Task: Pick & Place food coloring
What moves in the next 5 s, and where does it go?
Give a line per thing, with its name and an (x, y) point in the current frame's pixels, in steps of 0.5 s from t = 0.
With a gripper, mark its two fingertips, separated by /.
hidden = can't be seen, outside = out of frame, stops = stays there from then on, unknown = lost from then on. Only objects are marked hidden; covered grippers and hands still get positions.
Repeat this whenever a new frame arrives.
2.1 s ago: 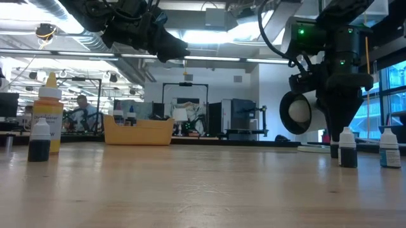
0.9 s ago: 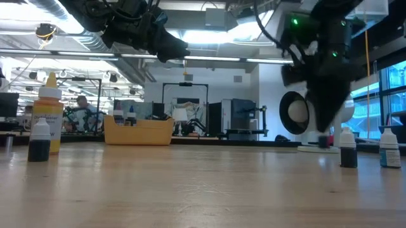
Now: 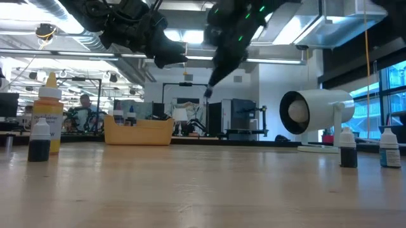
small dark dropper bottle with white cap: (209, 89) (200, 131) (201, 132) (203, 135) (206, 139) stops
robot's left gripper: (187, 60)/(185, 52) (185, 69)/(185, 62) (184, 69)/(185, 63) (184, 69)/(185, 63) (184, 69)/(185, 63) (185, 68)/(184, 63) (185, 67)/(184, 63) (205, 67)/(204, 62) (215, 99)/(215, 97) (210, 126)/(214, 126) (209, 134)/(212, 135)
robot's right gripper: (211, 86)/(210, 86) (201, 127)/(199, 127) (198, 129)/(197, 128) (206, 131)/(204, 131) (202, 118)/(200, 118) (217, 90)/(216, 93) (250, 67)/(252, 67) (273, 58)/(275, 58) (274, 60)/(276, 60) stops

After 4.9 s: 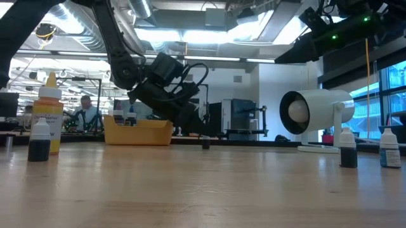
small dark dropper bottle with white cap: (206, 139) (206, 139) (204, 129) (176, 109) (164, 121) hidden hidden hidden hidden hidden hidden
robot's left gripper: (209, 134)/(213, 135) (209, 137)/(210, 137) (206, 126)/(207, 126) (174, 104)/(176, 105) (165, 124)/(167, 124) (165, 126)/(168, 127) (167, 117)/(172, 119) (182, 84)/(187, 84) (187, 82)/(192, 81) stops
robot's right gripper: (274, 62)/(276, 61) (274, 62)/(276, 61) (274, 62)/(276, 61) (274, 62)/(277, 62) (274, 63)/(277, 62) (274, 62)/(277, 62) (272, 58)/(273, 57) (271, 49)/(272, 52) (305, 63)/(291, 73) (361, 82)/(332, 91) (384, 127)/(357, 128)

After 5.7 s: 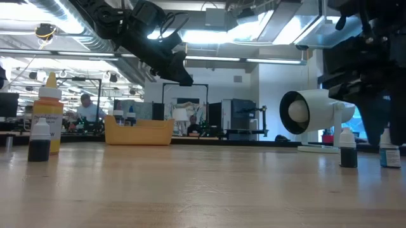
small dropper bottle with blue label: (390, 148) (320, 104) (258, 74) (225, 102) (214, 125) (208, 127) (218, 145) stops
robot's left gripper: (188, 83)/(193, 83) (190, 79)/(195, 78) (192, 76)/(196, 76) (192, 75)/(197, 75) (191, 77)/(196, 76) (181, 95)/(185, 95) (182, 94)/(186, 94) (192, 90)/(195, 87) (217, 96)/(219, 94) (221, 123)/(224, 123) (217, 132)/(221, 131)
robot's right gripper: (395, 148)/(374, 147) (352, 122)/(347, 122) (254, 65)/(253, 65) (224, 102)/(224, 101) (214, 121)/(213, 120) (209, 124)/(207, 124) (214, 118)/(212, 119) (239, 77)/(239, 78) (263, 68)/(263, 70) stops

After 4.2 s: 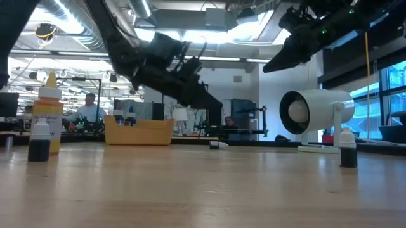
small dropper bottle with blue label: (218, 145) (218, 145) (218, 145) (218, 145) (218, 145) (218, 145) (216, 135) (184, 106) hidden hidden hidden
robot's left gripper: (221, 108)/(223, 107) (218, 129)/(222, 128) (215, 134)/(220, 134) (213, 139)/(217, 140) (213, 142)/(216, 143) (212, 147)/(214, 148) (211, 138)/(212, 138) (180, 106)/(183, 107) (155, 123)/(159, 124) (156, 124)/(161, 125) (159, 120)/(165, 121)

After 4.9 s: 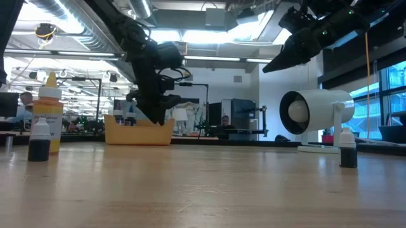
small dark dropper bottle with white cap: (348, 148) (348, 148) (348, 148) (348, 148) (348, 148) (348, 148) (343, 144) (321, 125) (299, 106) (232, 82) (212, 118)
robot's left gripper: (156, 123)/(162, 125) (177, 85)/(182, 86) (175, 55)/(179, 52) (174, 56)/(178, 54) (175, 55)/(179, 52) (176, 45)/(180, 43) (176, 45)/(180, 43) (176, 45)/(180, 43) (176, 45)/(180, 43) (173, 54)/(178, 52) (169, 62)/(173, 61)
robot's right gripper: (264, 71)/(263, 72) (262, 66)/(261, 67) (259, 55)/(257, 61) (287, 34)/(270, 45) (333, 85)/(308, 94) (360, 137)/(333, 136) (353, 142)/(333, 141) (352, 151)/(340, 150) (301, 109)/(296, 109) (229, 75)/(228, 76) (208, 115)/(208, 115)

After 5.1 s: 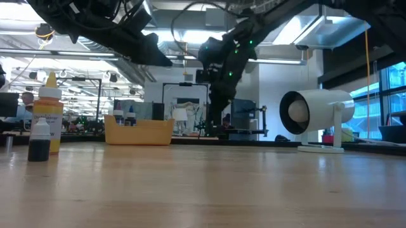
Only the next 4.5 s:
small dark dropper bottle with white cap: (209, 127) (211, 132) (212, 137) stops
robot's left gripper: (168, 65)/(172, 65) (168, 65)/(172, 65) (168, 65)/(172, 66) (169, 62)/(173, 62) (172, 56)/(177, 55) (196, 61)/(202, 56) (209, 102)/(216, 101) (215, 126)/(221, 126) (213, 137)/(219, 138) (214, 139)/(218, 139)
robot's right gripper: (209, 121)/(209, 121) (209, 137)/(209, 136) (212, 136)/(212, 135) (225, 77)/(227, 78) (258, 56)/(259, 56) (264, 57)/(265, 55) stops

